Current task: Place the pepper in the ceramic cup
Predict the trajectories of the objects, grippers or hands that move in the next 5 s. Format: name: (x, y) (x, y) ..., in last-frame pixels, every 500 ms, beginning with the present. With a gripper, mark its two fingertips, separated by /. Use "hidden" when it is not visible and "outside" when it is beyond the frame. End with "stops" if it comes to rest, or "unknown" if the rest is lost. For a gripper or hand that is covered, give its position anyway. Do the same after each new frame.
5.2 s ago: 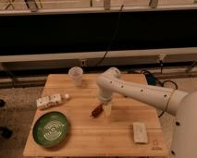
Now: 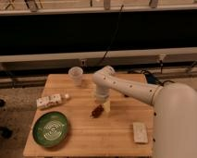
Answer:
dark red pepper: (99, 111) (98, 109) (97, 107) (95, 104) (94, 102) (93, 100) (92, 98) (91, 96) (90, 94) (89, 92) (88, 90)
robot's right gripper: (106, 114)/(93, 101) (106, 113)/(93, 101) (106, 113)/(93, 101) (106, 113)/(93, 101) (107, 112)/(93, 101) (105, 111)/(95, 102) (103, 109)/(98, 105) (101, 104)/(100, 103) (100, 99)/(99, 99) (97, 93)/(96, 93) (92, 87)/(91, 86)

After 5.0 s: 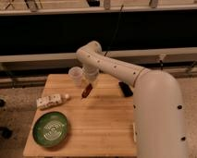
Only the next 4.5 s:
dark red pepper: (88, 90) (86, 88) (85, 86) (83, 85) (82, 83) (80, 81) (79, 79) (77, 77) (76, 76) (75, 74)
robot's right gripper: (92, 87)/(91, 86) (88, 84)/(87, 83) (85, 81)/(84, 81) (83, 81)/(83, 81) (82, 81)/(81, 80) (82, 82)/(77, 78) (82, 82)/(75, 77) (78, 80)/(76, 78) (77, 76)/(76, 76) (79, 69)/(78, 69)

